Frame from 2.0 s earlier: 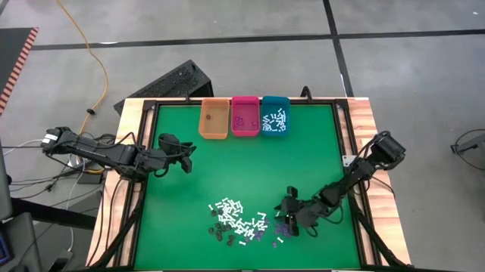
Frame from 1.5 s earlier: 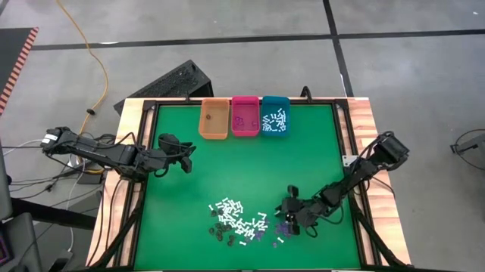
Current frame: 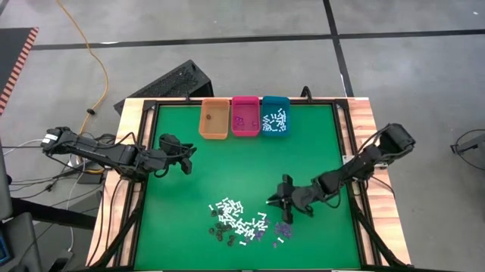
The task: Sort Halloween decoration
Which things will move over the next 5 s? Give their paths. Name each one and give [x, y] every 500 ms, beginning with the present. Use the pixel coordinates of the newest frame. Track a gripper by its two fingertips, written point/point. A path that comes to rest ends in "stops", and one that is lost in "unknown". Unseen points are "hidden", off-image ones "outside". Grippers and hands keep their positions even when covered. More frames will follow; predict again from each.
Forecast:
white toy bone: [268, 202] [268, 203] [268, 202] [266, 173] [270, 143] [276, 125] stops
robot's right gripper: [267, 203]/[268, 199] [268, 207]/[269, 199] [269, 201]/[269, 201] [264, 188]/[264, 188] [273, 132]/[273, 131] [273, 121]/[277, 118] [260, 172]/[260, 166] [257, 212]/[257, 205] [258, 218]/[259, 211] [262, 214]/[262, 210] [262, 213]/[262, 210]

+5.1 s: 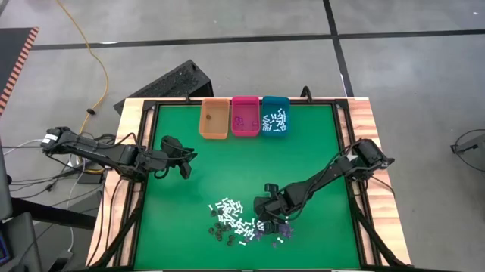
robot's right gripper: [262, 213]/[262, 212] [257, 204]/[257, 204] [266, 147]/[266, 147] [275, 120]/[277, 117] [260, 158]/[261, 151] [262, 211]/[260, 202] [265, 229]/[262, 220] [271, 227]/[269, 218] [269, 221]/[269, 221] [253, 189]/[253, 189] [244, 122]/[245, 120]

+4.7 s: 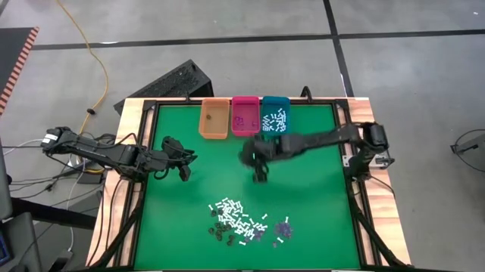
robot's right gripper: [247, 159]/[247, 159] [248, 118]/[250, 114] [268, 173]/[270, 168] [285, 221]/[287, 214] [287, 224]/[292, 219] [287, 231]/[291, 225] [286, 229]/[289, 224] [287, 224]/[287, 224] [273, 194]/[273, 194] [254, 131]/[254, 131] [251, 120]/[255, 116]

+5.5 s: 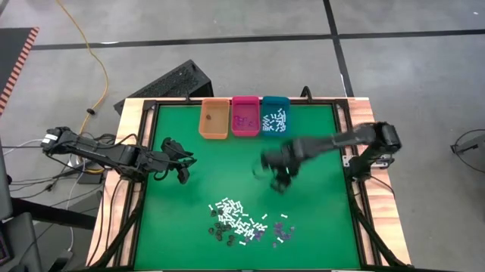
white toy bone: [284, 216] hidden hidden hidden hidden [274, 206] [275, 210] [275, 210] hidden hidden [275, 209]
robot's right gripper: [283, 184]/[287, 178] [294, 226]/[300, 219] [293, 230]/[298, 223] [293, 229]/[297, 224] [289, 218]/[289, 218] [287, 211]/[290, 205] [287, 215]/[289, 205] [284, 212]/[286, 206] [279, 209]/[279, 208] [257, 176]/[257, 176] [249, 119]/[250, 117]

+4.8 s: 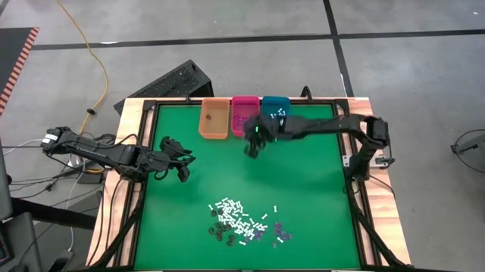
robot's right gripper: [246, 136]/[246, 135] [250, 126]/[254, 120] [270, 208]/[272, 200] [279, 223]/[282, 215] [284, 227]/[287, 219] [288, 227]/[291, 218] [286, 227]/[291, 215] [287, 228]/[290, 219] [288, 222]/[289, 222] [278, 208]/[278, 208] [279, 215]/[280, 206]

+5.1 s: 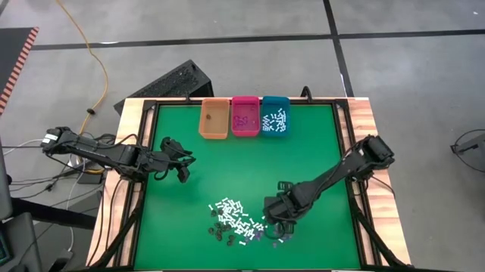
robot's right gripper: [279, 216]/[279, 206] [278, 215]/[278, 207] [276, 210]/[276, 209] [263, 196]/[263, 196] [266, 207]/[267, 196] [268, 209]/[269, 199] [270, 205]/[270, 203] [265, 200]/[265, 200] [249, 174]/[249, 174] [252, 188]/[250, 180] [251, 190]/[251, 180]

